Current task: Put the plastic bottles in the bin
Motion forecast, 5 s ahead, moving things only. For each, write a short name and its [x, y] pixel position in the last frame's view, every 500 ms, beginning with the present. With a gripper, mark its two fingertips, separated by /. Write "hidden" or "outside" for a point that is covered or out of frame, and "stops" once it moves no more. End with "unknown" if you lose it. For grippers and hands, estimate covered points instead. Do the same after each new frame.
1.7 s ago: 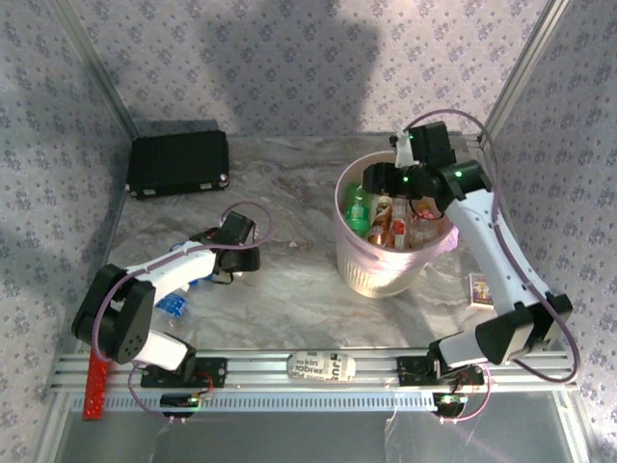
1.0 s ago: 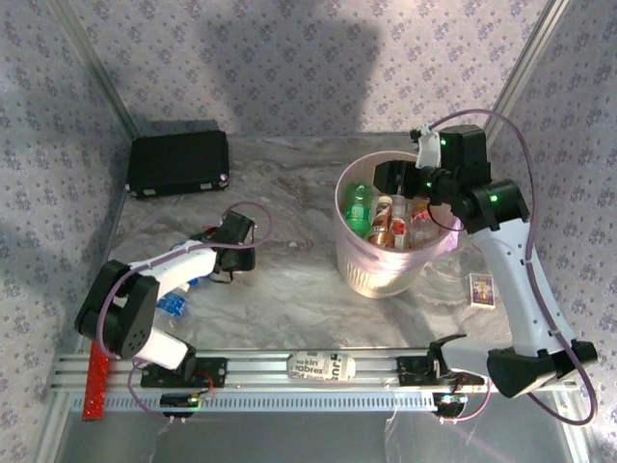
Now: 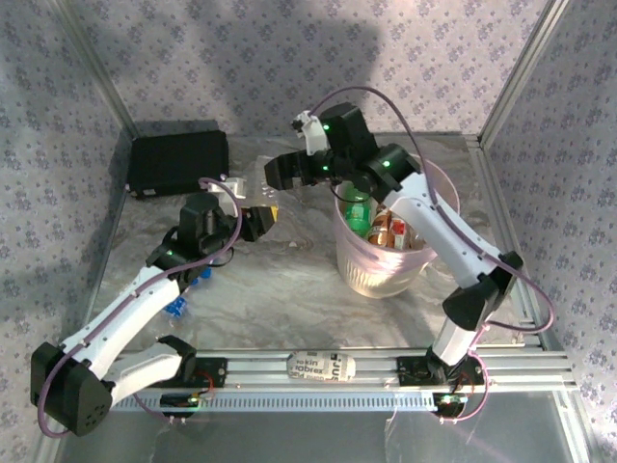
clear ribbed bottle: [266, 188] [271, 184] [284, 184] [329, 197] [375, 210] [401, 218] [399, 217] stops
robot's left gripper: [263, 211]/[274, 211] [270, 209]/[279, 209] [264, 208]/[287, 210] [225, 222]/[254, 217] [203, 243]/[234, 239] [198, 246]/[231, 244] [197, 244]/[230, 241] [200, 246]/[229, 243] [201, 248]/[229, 245] [197, 248]/[228, 244] [205, 256]/[228, 252]
robot's right gripper: [268, 173]/[297, 166] [263, 170]/[285, 168] [273, 160]/[287, 158] [333, 124]/[348, 123] [408, 158]/[426, 159] [394, 198]/[411, 201] [383, 195]/[411, 200] [394, 185]/[420, 188] [387, 197]/[405, 200] [387, 185]/[414, 189] [390, 184]/[417, 188]

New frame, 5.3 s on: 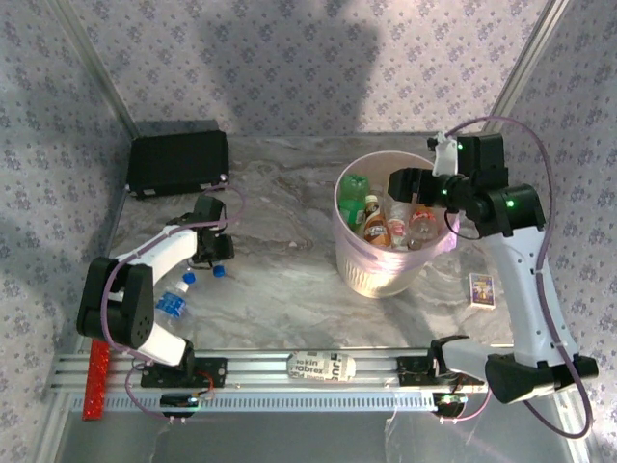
bottle with red and blue label: [215, 249] [234, 224] [265, 191] [275, 185] [279, 181] [325, 154] [400, 142] [426, 189] [418, 198] [409, 192] [401, 187]
robot's left gripper: [208, 256]/[226, 253] [232, 230]/[248, 226] [264, 197]/[277, 196] [273, 195]/[285, 197] [272, 195]/[285, 197] [250, 202]/[276, 202] [203, 237]/[235, 231] [181, 258]/[215, 249] [166, 271]/[199, 256] [165, 265]/[196, 250] [165, 262]/[196, 247]
robot's right gripper: [392, 183]/[420, 186] [377, 173]/[408, 174] [313, 153]/[346, 147] [268, 162]/[298, 156] [265, 167]/[282, 164] [300, 128]/[315, 128] [435, 112]/[453, 116] [422, 163]/[439, 165] [409, 173]/[427, 173] [404, 163]/[423, 162] [392, 134]/[410, 133]

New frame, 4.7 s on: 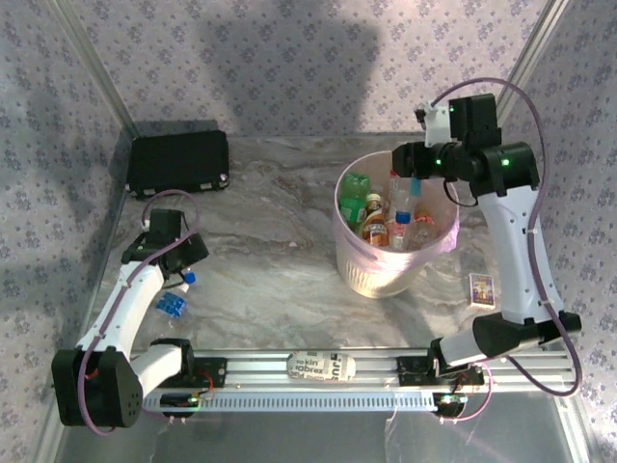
clear ribbed bottle: [397, 219] [400, 219] [402, 220] [404, 220] [406, 223] [412, 233] stops
bottle with red and blue label: [405, 190] [398, 184] [392, 178] [387, 174] [387, 178] [389, 196] stops
blue-label bottle with blue cap: [179, 257] [179, 257] [179, 257] [179, 257] [179, 257] [179, 257] [179, 257] [184, 255] [187, 250] [224, 223] [249, 202]
white bin with pink liner: [393, 224] [393, 224] [393, 224] [393, 224] [394, 226] [397, 236] stops
robot's left gripper: [165, 265]/[196, 249] [166, 262]/[196, 247] [166, 261]/[196, 245] [168, 261]/[198, 245] [168, 261]/[197, 245] [170, 267]/[199, 251] [171, 268]/[199, 252] [179, 269]/[201, 256] [182, 265]/[198, 256] [212, 247]/[227, 240] [253, 212]/[264, 208]
robot's right gripper: [397, 160]/[414, 158] [388, 123]/[405, 122] [377, 158]/[399, 156] [399, 147]/[420, 147] [385, 135]/[399, 134] [386, 150]/[400, 150] [387, 147]/[419, 146] [399, 161]/[431, 161] [404, 166]/[436, 166] [364, 174]/[395, 168] [305, 149]/[336, 144]

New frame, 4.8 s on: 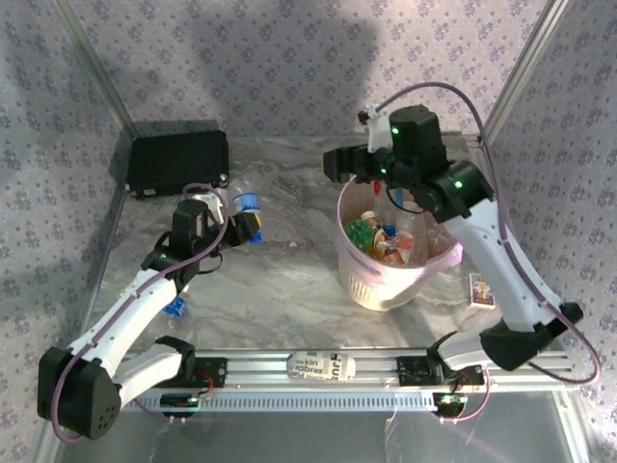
clear ribbed bottle: [412, 233] [412, 233] [412, 233] [412, 233] [412, 234] [413, 235] [414, 236] [420, 242] [422, 244] stops
bottle with red and blue label: [389, 196] [389, 196] [389, 196] [389, 196] [391, 198] [394, 200] [397, 203] [406, 204] stops
blue-label bottle with blue cap: [247, 207] [252, 195] [258, 182] [263, 170] [304, 184] [345, 197] [386, 211] [375, 209] stops
blue-label bottle with white cap: [170, 309] [170, 309] [170, 309] [170, 309] [170, 309] [170, 309] [170, 309] [170, 309] [176, 305] [182, 301] [193, 297]
robot's left gripper: [243, 224]/[256, 219] [259, 201]/[268, 199] [263, 193]/[272, 192] [258, 194]/[276, 192] [230, 212]/[253, 205] [199, 251]/[229, 240] [185, 267]/[217, 251] [167, 295]/[197, 271] [153, 316]/[177, 284] [151, 318]/[168, 284] [189, 302]/[212, 274]
robot's right gripper: [327, 158]/[357, 151] [266, 151]/[295, 145] [250, 166]/[273, 163] [254, 158]/[269, 157] [317, 119]/[332, 119] [385, 152]/[402, 152] [374, 199]/[393, 196] [372, 182]/[404, 176] [371, 174]/[402, 168] stops

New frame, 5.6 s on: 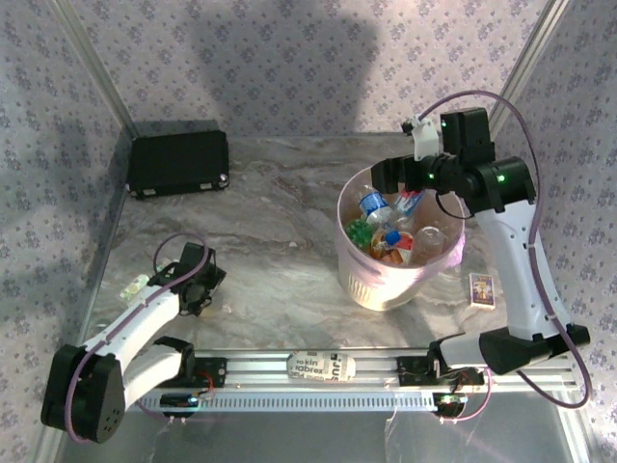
bottle with red and blue label: [409, 201] [409, 200] [409, 199] [410, 198] [410, 198] [410, 198] [410, 198] [411, 199] [420, 205] [427, 210] [426, 210]
blue-label bottle with white cap: [210, 292] [222, 272] [248, 229] [275, 209] [286, 209] [298, 199] [354, 159] [394, 156] [395, 176] [392, 190] [397, 192]
robot's left gripper: [201, 301]/[216, 277] [211, 279]/[222, 260] [242, 224]/[254, 214] [273, 203]/[283, 206] [286, 200]/[295, 207] [286, 199]/[297, 205] [265, 194]/[286, 202] [188, 238]/[218, 221] [152, 276]/[182, 252] [148, 287]/[176, 261] [139, 289]/[166, 261]
robot's right gripper: [375, 174]/[405, 167] [348, 181]/[377, 170] [314, 168]/[342, 164] [277, 179]/[303, 178] [276, 177]/[292, 176] [281, 174]/[290, 174] [342, 130]/[351, 130] [411, 116]/[421, 117] [402, 139]/[412, 139] [394, 159]/[403, 159] [387, 157]/[415, 158]

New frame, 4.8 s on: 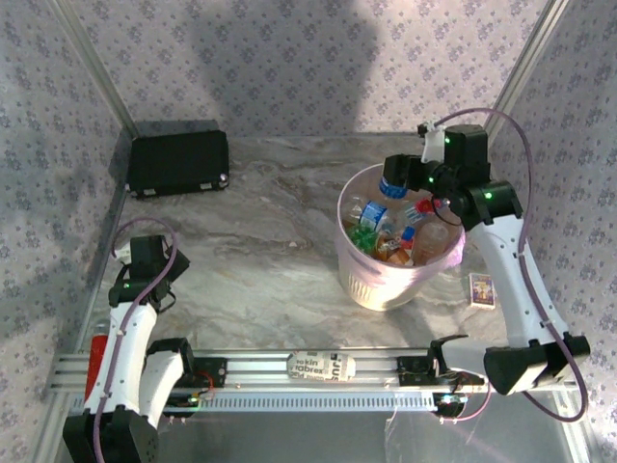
clear bottle with green neck band: hidden hidden [145, 284] [145, 284] [148, 282] [165, 273] [175, 267] [175, 267] [175, 263] [191, 225] [211, 181]
robot's left gripper: [145, 286]/[173, 259] [139, 299]/[155, 265] [142, 313]/[136, 276] [138, 318]/[127, 284] [132, 310]/[124, 288] [148, 288]/[145, 271] [178, 256]/[180, 239] [168, 279]/[170, 244] [169, 275]/[170, 252] [182, 235]/[185, 216] [230, 155]/[240, 141]
robot's right gripper: [388, 164]/[409, 165] [387, 157]/[416, 158] [381, 153]/[409, 154] [383, 155]/[411, 156] [383, 155]/[411, 156] [381, 155]/[409, 156] [377, 155]/[405, 155] [377, 158]/[404, 158] [383, 164]/[412, 163] [383, 163]/[412, 163] [399, 166]/[426, 169]

